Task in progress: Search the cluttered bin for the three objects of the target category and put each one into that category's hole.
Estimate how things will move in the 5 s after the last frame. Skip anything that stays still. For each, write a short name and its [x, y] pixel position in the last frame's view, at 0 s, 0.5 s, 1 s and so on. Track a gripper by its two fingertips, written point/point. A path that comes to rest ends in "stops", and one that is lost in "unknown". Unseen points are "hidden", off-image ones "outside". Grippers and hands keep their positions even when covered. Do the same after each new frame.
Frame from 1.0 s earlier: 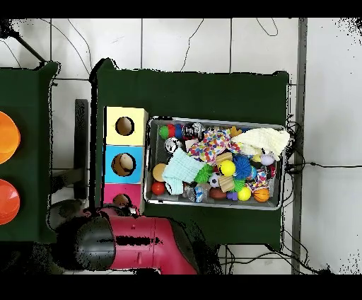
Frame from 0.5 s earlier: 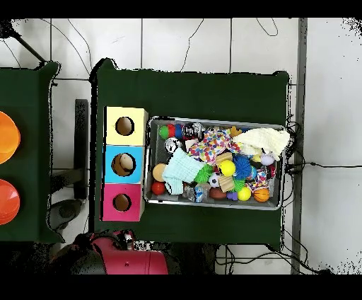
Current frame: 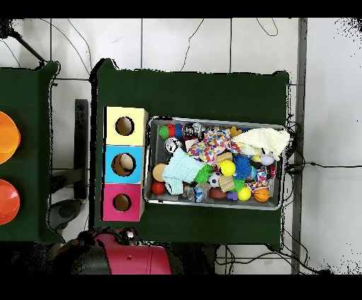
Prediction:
gripper: [115, 230]/[130, 228] [119, 217]/[133, 216] [132, 203]/[145, 203] [131, 207]/[144, 207] [123, 209]/[136, 209] [116, 208]/[129, 207] [115, 209]/[128, 209] [114, 225]/[128, 225] [115, 225]/[129, 224] [110, 200]/[124, 199] [106, 168]/[120, 167]

